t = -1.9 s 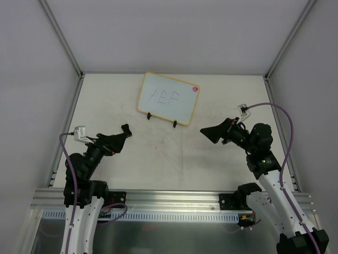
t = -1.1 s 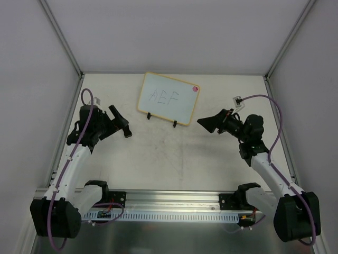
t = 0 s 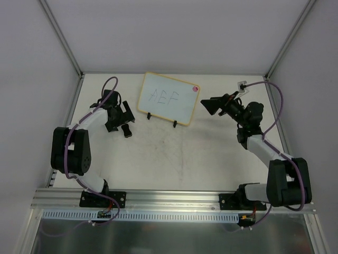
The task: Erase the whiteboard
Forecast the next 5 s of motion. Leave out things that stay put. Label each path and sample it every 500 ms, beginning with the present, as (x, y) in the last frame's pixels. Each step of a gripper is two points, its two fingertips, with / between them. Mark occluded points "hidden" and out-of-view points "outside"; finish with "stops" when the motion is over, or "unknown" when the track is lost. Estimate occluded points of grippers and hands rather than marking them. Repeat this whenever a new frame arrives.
black eraser: (127, 131) (127, 131) (127, 131) (127, 131) (127, 131) (127, 131) (127, 131) (127, 131) (127, 131) (126, 127) (132, 103)
robot's left gripper: (119, 129)/(133, 121) (120, 130)/(135, 123) (120, 133)/(134, 126) (121, 132)/(133, 126) (123, 131)/(133, 127) (123, 131)/(133, 127) (123, 132)/(134, 127) (124, 132)/(133, 129) (123, 132)/(130, 129) (125, 130)/(127, 129) (133, 99)/(135, 98)
robot's right gripper: (201, 101)/(210, 98) (202, 95)/(209, 93) (204, 92)/(209, 92) (201, 93)/(205, 93) (197, 89)/(199, 89) (192, 91)/(193, 91) stops

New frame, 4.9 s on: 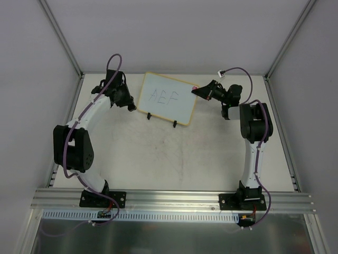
black eraser: (130, 104) (140, 97) (150, 89) (154, 87) (151, 94) (150, 99) (152, 95) (156, 87) (153, 100) (149, 105) (147, 90)
robot's left gripper: (131, 103)/(132, 103) (146, 86)/(148, 86) (152, 85)/(154, 85) (154, 86)/(156, 86) (152, 92)/(154, 92) (149, 99)/(151, 100) (154, 92)/(156, 92) (156, 84)/(159, 85) (154, 99)/(156, 99) (148, 105)/(150, 105) (147, 89)/(149, 88)

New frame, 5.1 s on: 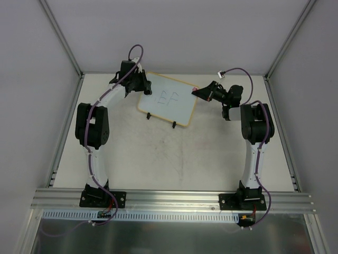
black eraser: (147, 88) (150, 92) (153, 102) (155, 103) (158, 91) (156, 94) (155, 102) (156, 107) (153, 98) (147, 93) (152, 97)
robot's left gripper: (148, 87)/(150, 87) (151, 91)/(153, 91) (153, 104)/(155, 104) (155, 105)/(157, 104) (159, 87)/(161, 87) (157, 91)/(159, 91) (155, 102)/(157, 102) (156, 107)/(158, 107) (154, 98)/(155, 98) (146, 92)/(148, 91) (153, 97)/(154, 97)

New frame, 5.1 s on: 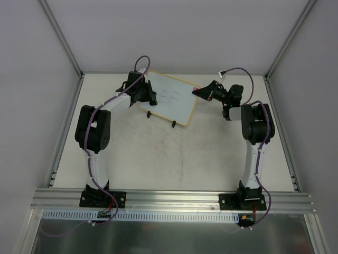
black eraser: (153, 98) (160, 103) (171, 108) (156, 103) (153, 97) (165, 97) (175, 101) (173, 101) (158, 98) (156, 97) (164, 99)
robot's left gripper: (153, 99)/(155, 98) (162, 103)/(164, 103) (173, 108)/(175, 108) (157, 102)/(159, 102) (153, 96)/(155, 95) (164, 96)/(166, 96) (179, 102)/(181, 103) (174, 102)/(175, 102) (156, 97)/(158, 96) (153, 97)/(155, 96) (164, 99)/(166, 98)

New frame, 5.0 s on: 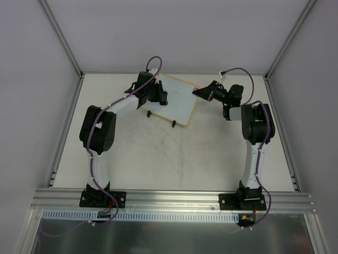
black eraser: (164, 98) (181, 108) (177, 106) (159, 97) (150, 90) (165, 89) (181, 95) (175, 93) (157, 88) (169, 91) (183, 98)
robot's left gripper: (164, 99)/(166, 98) (184, 109)/(186, 109) (176, 105)/(178, 105) (155, 95)/(157, 95) (149, 89)/(151, 88) (163, 88)/(165, 88) (184, 95)/(186, 95) (173, 91)/(175, 91) (153, 87)/(155, 86) (165, 89)/(167, 89) (183, 98)/(185, 98)

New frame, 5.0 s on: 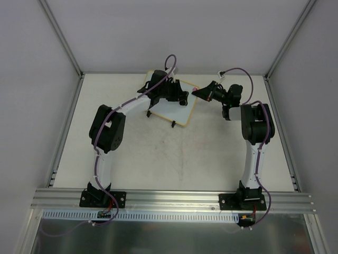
black eraser: (184, 98) (163, 91) (152, 90) (157, 89) (171, 92) (189, 100) (182, 99) (160, 93) (163, 94) (170, 98) (175, 104)
robot's left gripper: (183, 97)/(185, 98) (163, 91)/(165, 90) (152, 90)/(154, 90) (160, 89)/(162, 88) (166, 89)/(168, 89) (189, 100)/(191, 100) (180, 99)/(182, 99) (159, 93)/(161, 92) (164, 94)/(166, 94) (174, 100)/(176, 99) (172, 105)/(174, 105)

